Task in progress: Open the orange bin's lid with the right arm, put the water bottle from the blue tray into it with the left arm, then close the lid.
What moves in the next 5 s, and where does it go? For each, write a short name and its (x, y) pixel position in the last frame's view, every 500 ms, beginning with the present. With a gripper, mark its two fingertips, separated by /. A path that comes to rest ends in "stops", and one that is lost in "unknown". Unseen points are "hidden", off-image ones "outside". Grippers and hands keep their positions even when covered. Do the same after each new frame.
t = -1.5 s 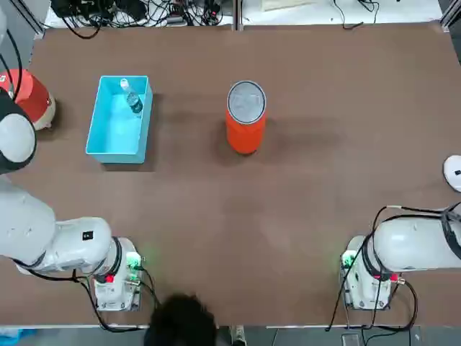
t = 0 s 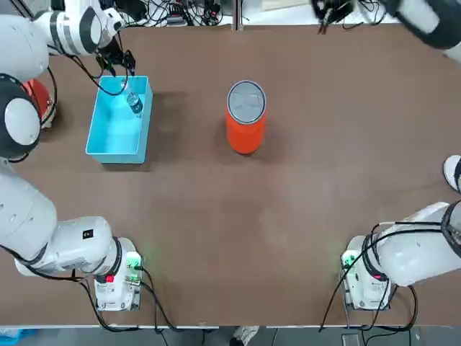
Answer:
clear water bottle: (133, 99) (133, 99) (133, 99) (117, 76) (126, 66) (130, 63) (148, 60) (187, 63) (224, 75) hidden hidden
round gray bin lid: (246, 102) (246, 102) (246, 102) (246, 102) (246, 102) (249, 98) (252, 94) stops
left gripper: (115, 76)/(133, 76) (120, 87)/(133, 86) (122, 86)/(130, 86) (105, 61)/(115, 59) (114, 50)/(124, 48) (118, 46)/(128, 44) (136, 44)/(146, 41) (176, 47)/(186, 43) (214, 61)/(224, 56) (215, 61)/(229, 52) (207, 58)/(225, 45)
right gripper: (319, 34)/(324, 34) (260, 74)/(263, 74) (242, 89)/(245, 89) (241, 92)/(244, 93) (242, 94)/(245, 95) (249, 77)/(252, 78) (275, 44)/(278, 45) (304, 26)/(307, 26) (317, 23)/(320, 23) stops

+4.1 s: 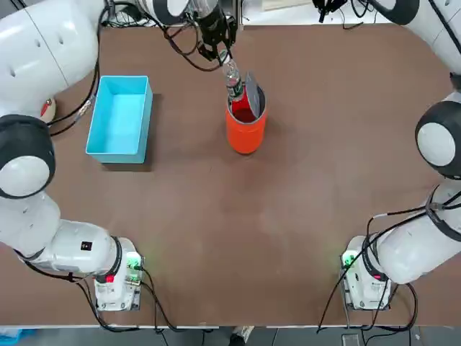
round gray bin lid: (252, 94) (252, 94) (252, 94) (252, 94) (252, 96) (252, 97) (249, 100) stops
left gripper: (221, 63)/(231, 58) (213, 61)/(228, 51) (206, 58)/(225, 43) (201, 56)/(223, 39) outside outside outside outside outside outside outside
right gripper: (320, 22)/(323, 22) (318, 23)/(320, 23) (315, 25)/(318, 25) (303, 37)/(306, 37) (276, 66)/(279, 66) (249, 96)/(252, 96) (244, 100)/(247, 101) (242, 101)/(244, 102) (242, 98)/(245, 98) (250, 86)/(253, 87) (294, 42)/(297, 43)

